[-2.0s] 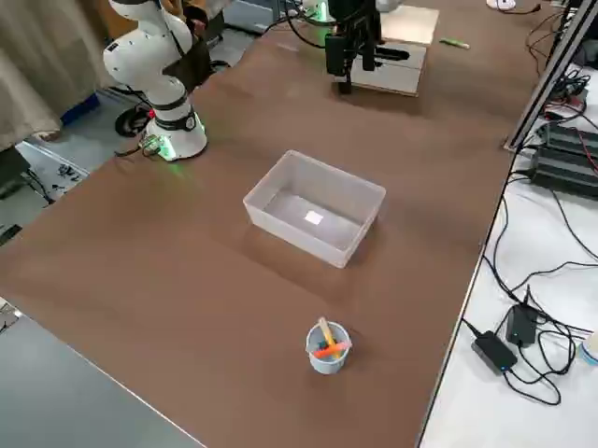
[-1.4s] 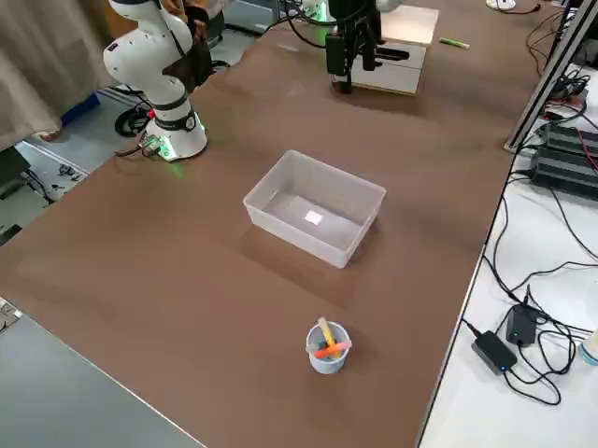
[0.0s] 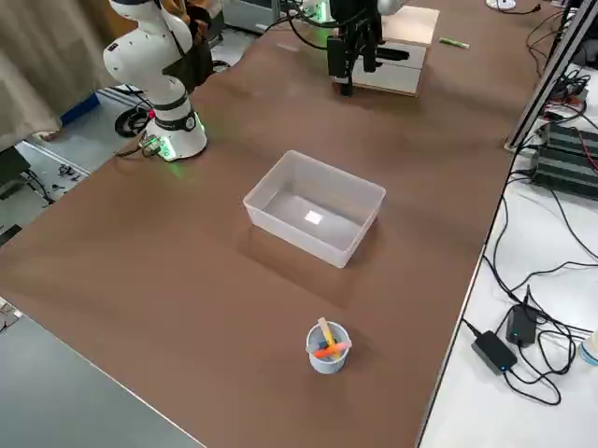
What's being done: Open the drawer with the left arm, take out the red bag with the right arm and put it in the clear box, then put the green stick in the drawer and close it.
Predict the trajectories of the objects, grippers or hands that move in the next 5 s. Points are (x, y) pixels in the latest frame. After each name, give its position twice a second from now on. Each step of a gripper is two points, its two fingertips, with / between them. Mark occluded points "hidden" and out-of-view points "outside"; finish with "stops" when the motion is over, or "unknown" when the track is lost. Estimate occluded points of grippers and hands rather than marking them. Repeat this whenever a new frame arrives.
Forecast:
white drawer with black handle: (382, 46) (382, 46) (382, 46) (382, 46) (382, 46) (382, 46) (380, 50) (378, 54) (376, 59) stops
robot's left gripper: outside (374, 35)/(381, 22) (375, 47)/(382, 34) (373, 62)/(379, 47) (371, 66)/(378, 51) (373, 68)/(379, 54) (376, 66)/(377, 62) (373, 68)/(374, 67) (369, 74)/(370, 73) (368, 76)/(369, 75) (365, 82)/(368, 78)
robot's right gripper: (347, 92)/(369, 71) (347, 92)/(369, 71) (346, 92)/(368, 71) (344, 93)/(366, 72) (337, 94)/(359, 73) (325, 96)/(347, 75) (322, 97)/(344, 76) (341, 74)/(370, 60) (356, 78)/(383, 67) (354, 83)/(384, 77) (355, 91)/(384, 87)

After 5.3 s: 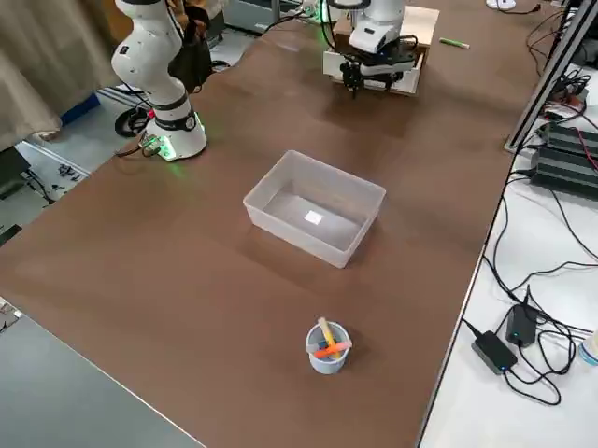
robot's left gripper: (362, 83)/(368, 75) (360, 82)/(367, 74) (358, 79)/(365, 70) (358, 76)/(365, 67) (395, 32)/(399, 19) (433, 6)/outside outside (460, 14)/(465, 4) (459, 30)/(464, 21) (456, 41)/(459, 34) (454, 43)/(456, 39)
robot's right gripper: (354, 96)/(385, 92) (351, 108)/(385, 106) (351, 111)/(385, 109) (351, 111)/(385, 109) (358, 89)/(391, 90) (359, 39)/(387, 43) (355, 36)/(377, 45) (362, 41)/(382, 51) (365, 49)/(385, 57) (364, 53)/(384, 61) (364, 59)/(383, 67)

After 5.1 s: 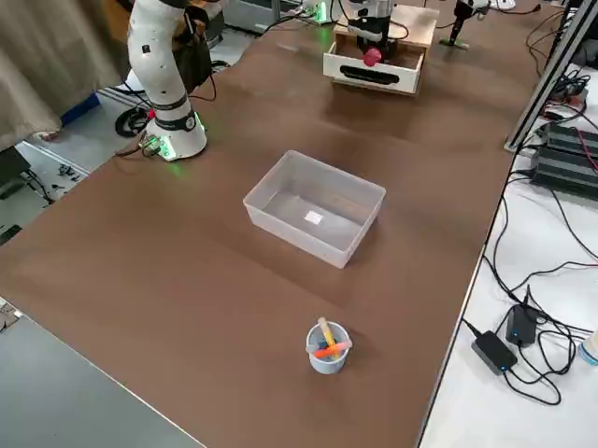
red bag: (374, 59) (380, 53) (376, 70) (371, 92) (358, 125) (341, 165) (325, 205) (321, 213) stops
green stick: (454, 43) (464, 33) (461, 20) (455, 7) (438, 13) (413, 32) (389, 50) hidden hidden hidden hidden
robot's left gripper: (454, 43)/(455, 40) (462, 36)/(462, 34) (468, 13)/(470, 12) (457, 2)/(458, 1) (429, 6)/(430, 5) (396, 31)/(398, 30) (382, 52)/(383, 50) (384, 47)/(390, 39) outside outside outside
robot's right gripper: (366, 60)/(383, 67) (376, 56)/(389, 60) (379, 41)/(396, 43) (366, 80)/(385, 82) (336, 146)/(354, 142) (316, 188)/(329, 177) (316, 214)/(329, 199) (328, 205)/(345, 184) (346, 147)/(363, 133) (357, 123)/(359, 122) (366, 108)/(366, 108)

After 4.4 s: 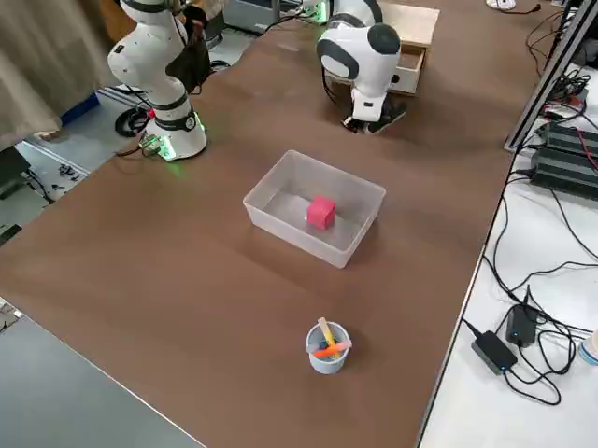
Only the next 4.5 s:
white drawer with black handle: (375, 63) (375, 63) (377, 58) (379, 53) (381, 49) stops
robot's right gripper: (355, 128)/(360, 125) (364, 114)/(364, 114) (365, 95)/(365, 95) (365, 88)/(365, 88) (369, 65)/(369, 65) (373, 66)/(373, 66) (380, 93)/(381, 93) (356, 103)/(373, 98) (351, 116)/(379, 95) (355, 77)/(376, 55)

